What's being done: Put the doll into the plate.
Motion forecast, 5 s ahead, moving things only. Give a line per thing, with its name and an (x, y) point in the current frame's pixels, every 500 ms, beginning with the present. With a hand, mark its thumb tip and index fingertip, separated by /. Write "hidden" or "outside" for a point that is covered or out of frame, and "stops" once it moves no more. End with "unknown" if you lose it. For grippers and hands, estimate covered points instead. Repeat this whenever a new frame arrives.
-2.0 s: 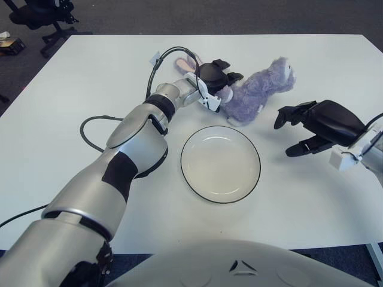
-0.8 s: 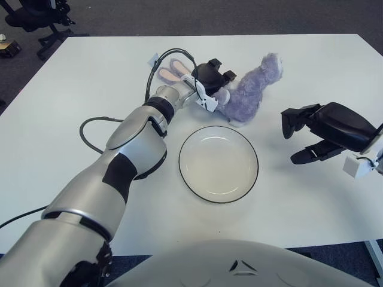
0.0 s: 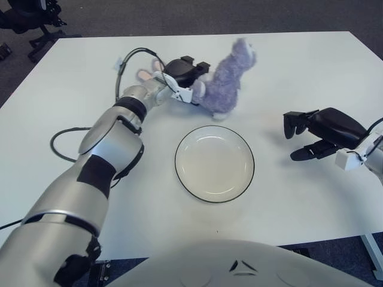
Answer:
purple plush rabbit: (210, 85) (206, 82) (202, 78) (200, 77) (202, 79) (205, 82) (210, 89) (215, 95) (219, 102) (224, 111) (229, 120)
left robot hand: (196, 104)/(208, 73) (190, 100)/(204, 69) (183, 97)/(199, 65) (179, 95)/(196, 62) (177, 98)/(197, 63) (176, 100)/(197, 64) (180, 106)/(203, 69) (184, 111)/(208, 75) (188, 117)/(214, 81) (192, 124)/(221, 88) (196, 130)/(228, 95)
right robot hand: (291, 157)/(288, 138) (287, 150)/(286, 133) (284, 144)/(283, 128) (282, 140)/(282, 125) (283, 138)/(283, 124) (283, 137)/(284, 123) stops

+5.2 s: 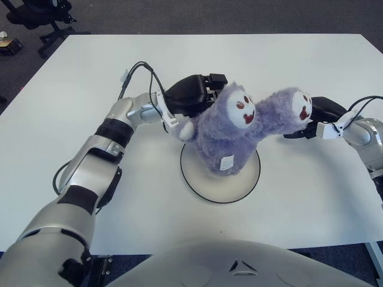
purple plush rabbit: (231, 124) (233, 124) (234, 126) (235, 128) (236, 130) (237, 134) (237, 141) (238, 146) (237, 149) (236, 153) (235, 155)
left robot hand: (197, 133)/(231, 97) (196, 131)/(233, 97) (196, 133)/(235, 101) (196, 135)/(237, 105) (196, 136)/(240, 108) (197, 140)/(247, 109) (199, 146)/(254, 109) (199, 148)/(257, 106) (196, 149)/(256, 106) (189, 144)/(247, 99) (173, 126)/(224, 73)

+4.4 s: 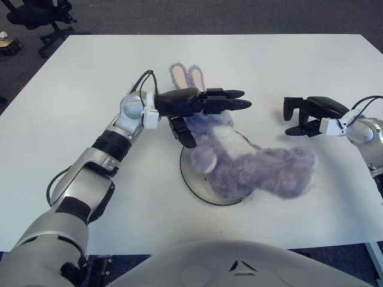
left robot hand: (192, 147)/(251, 105) (176, 130)/(229, 78) (165, 115)/(209, 57) (159, 105)/(194, 43) (153, 94)/(179, 30) (144, 82)/(163, 28) (144, 83)/(156, 55) (147, 89)/(161, 71) (153, 92)/(161, 74) (160, 96)/(160, 77) (165, 98)/(160, 80)
right robot hand: (285, 132)/(287, 120) (286, 131)/(288, 119) (286, 130)/(288, 119) (286, 130)/(288, 118) (286, 129)/(288, 118) (284, 127)/(287, 116) (278, 116)/(283, 105) (276, 108)/(283, 96) (275, 107)/(284, 92) (274, 105)/(285, 89) (274, 103)/(285, 87)

